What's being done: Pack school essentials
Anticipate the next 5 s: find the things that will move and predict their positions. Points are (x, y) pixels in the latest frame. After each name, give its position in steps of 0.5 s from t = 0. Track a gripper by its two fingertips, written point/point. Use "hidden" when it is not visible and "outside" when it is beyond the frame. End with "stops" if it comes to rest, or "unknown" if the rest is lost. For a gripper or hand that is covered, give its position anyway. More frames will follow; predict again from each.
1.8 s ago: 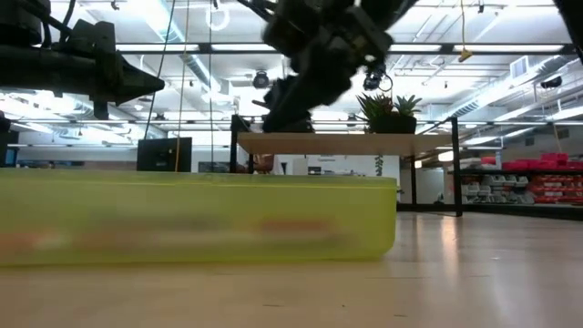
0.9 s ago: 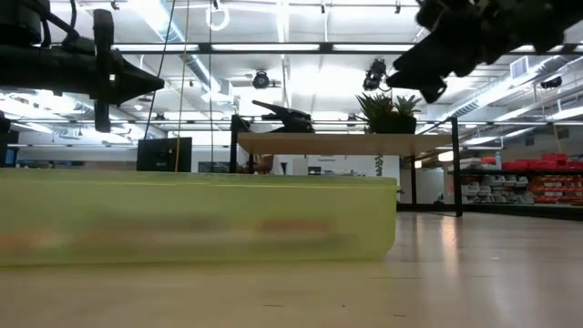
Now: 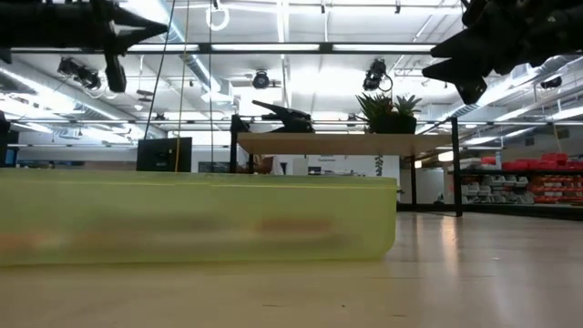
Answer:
robot's left gripper: (169, 28)/(168, 26) (183, 28)/(183, 26) (61, 65)/(51, 43) outside outside outside outside outside (67, 172)/outside (47, 156)/outside outside

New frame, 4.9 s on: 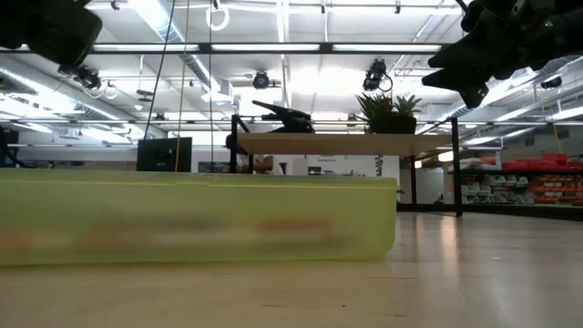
translucent yellow-green pencil case: (189, 218) (189, 218) (189, 218) (189, 218) (189, 218) (193, 218) (203, 218) (221, 217) (231, 217) (233, 217) (256, 216)
green and yellow crayon box: hidden hidden hidden hidden hidden hidden hidden hidden (1, 233) (2, 234) (19, 235)
robot's left gripper: outside outside outside outside outside outside outside outside outside outside outside/(26, 218)

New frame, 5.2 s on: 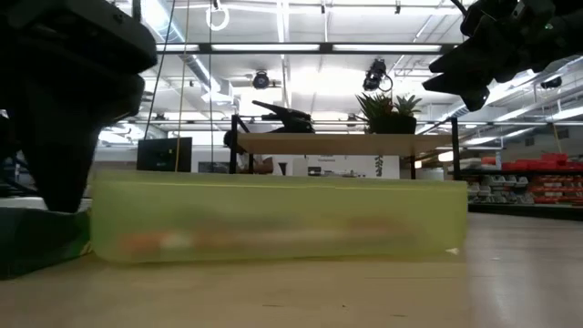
translucent yellow-green pencil case: (277, 216) (284, 216) (302, 216) (304, 216) (307, 216) (313, 216) (322, 216) stops
green and yellow crayon box: (35, 235) (41, 235) (47, 235) (44, 236) (45, 236) (47, 237) (43, 233) (32, 205) (41, 118) (200, 126) (292, 143)
robot's left gripper: outside/(70, 215) outside/(76, 218) outside/(50, 222) outside outside outside outside outside outside (217, 62)/(217, 62) (284, 162)/(284, 162)

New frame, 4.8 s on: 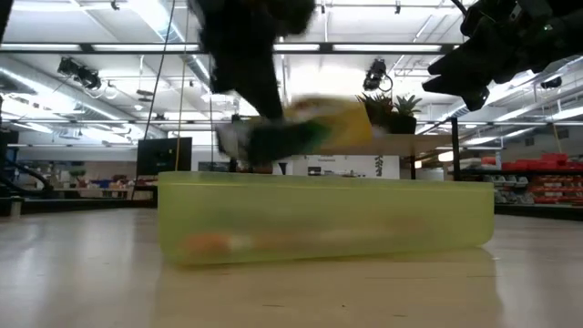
translucent yellow-green pencil case: (322, 216) (322, 216) (322, 216) (322, 216) (320, 216) (319, 216) (299, 216) (280, 216) (261, 215) (256, 215) (247, 215)
green and yellow crayon box: (296, 131) (287, 161) (278, 190) (274, 202) (267, 202) (259, 201) (234, 201) (212, 200) (194, 200) (187, 200) (177, 200)
robot's left gripper: (278, 118)/(278, 118) (261, 188)/(262, 186) (276, 142)/(284, 122) (337, 131)/(350, 111) (352, 194)/(364, 185) (345, 213)/(349, 209) (313, 214)/(314, 214) (296, 227)/(296, 226) (286, 224)/(286, 223) (292, 231)/(286, 229) (317, 235)/(276, 235)

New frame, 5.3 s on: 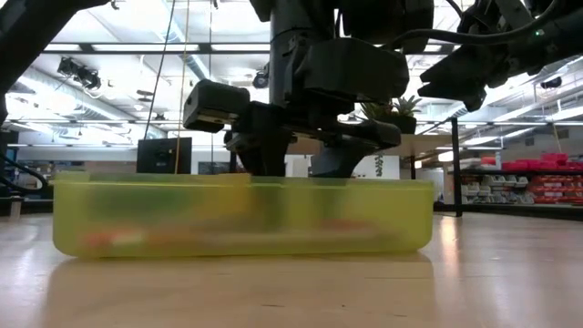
translucent yellow-green pencil case: (241, 215) (241, 215) (220, 215) (198, 215) (137, 216) stops
green and yellow crayon box: (171, 200) (171, 200) (151, 200) (131, 200) (75, 200) stops
robot's left gripper: (327, 233)/(280, 235) (325, 213)/(282, 213) (297, 233)/(235, 228) (297, 207)/(248, 201) (250, 138)/(219, 120) (225, 116)/(216, 109) (189, 101)/(188, 100) (190, 97)/(189, 97) (153, 77)/(152, 76) (128, 60)/(127, 59) (127, 60)/(127, 60)
robot's right gripper: (419, 81)/(417, 95) (419, 81)/(417, 95) (419, 82)/(417, 96) (419, 82)/(417, 96) (424, 91)/(421, 103) (426, 90)/(422, 104) (418, 100)/(412, 115) (365, 85)/(361, 101) (268, 67)/(272, 89) (193, 98)/(209, 122) (199, 162)/(217, 176)

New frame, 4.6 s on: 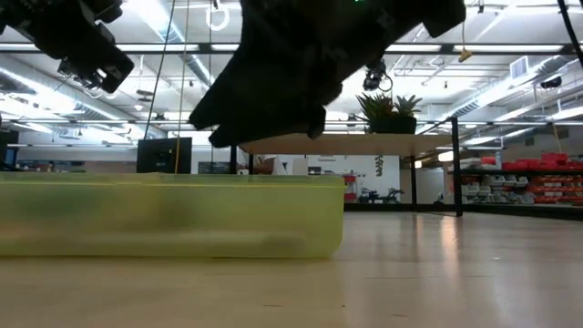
translucent yellow-green pencil case: (137, 216) (137, 216) (137, 216) (137, 216) (134, 216) (123, 216) stops
robot's left gripper: (127, 59)/(126, 58) (127, 63)/(127, 63) (125, 66)/(125, 66) (130, 62)/(130, 61) (143, 70)/(143, 70) (144, 72)/(144, 71) (147, 89)/(146, 87) (147, 92)/(146, 91) (146, 87)/(145, 85) stops
robot's right gripper: (194, 119)/(211, 139) (197, 173)/(215, 185) (190, 173)/(210, 183) (185, 171)/(205, 180) (175, 199)/(199, 207) (159, 174)/(182, 183) (177, 164)/(198, 174) (240, 110)/(248, 121) (358, 82)/(358, 100) (410, 66)/(407, 80) (435, 74)/(434, 78)

